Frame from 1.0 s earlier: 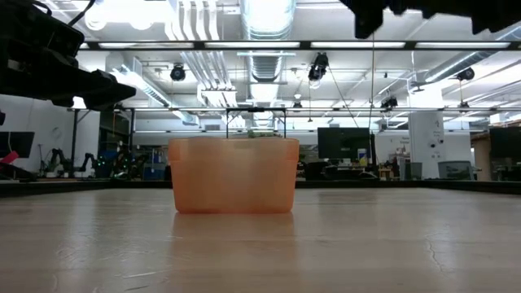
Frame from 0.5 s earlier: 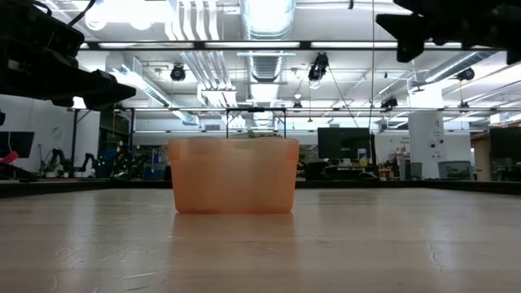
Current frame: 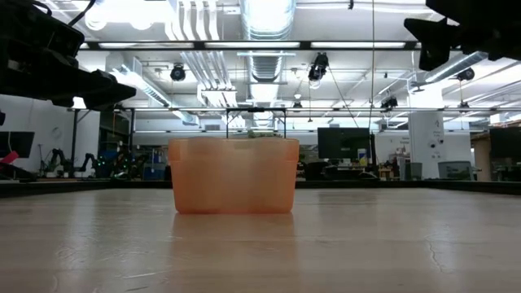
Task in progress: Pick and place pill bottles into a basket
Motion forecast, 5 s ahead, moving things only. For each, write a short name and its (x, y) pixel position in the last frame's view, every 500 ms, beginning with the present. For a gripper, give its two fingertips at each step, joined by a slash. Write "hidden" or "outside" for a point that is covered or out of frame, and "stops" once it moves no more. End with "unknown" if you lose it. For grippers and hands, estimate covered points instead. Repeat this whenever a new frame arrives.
right gripper: (405, 21)/(405, 24) (424, 4)/(423, 7) (419, 36)/(419, 40) (413, 69)/(413, 73) (411, 78)/(411, 82) (409, 85)/(409, 89) stops

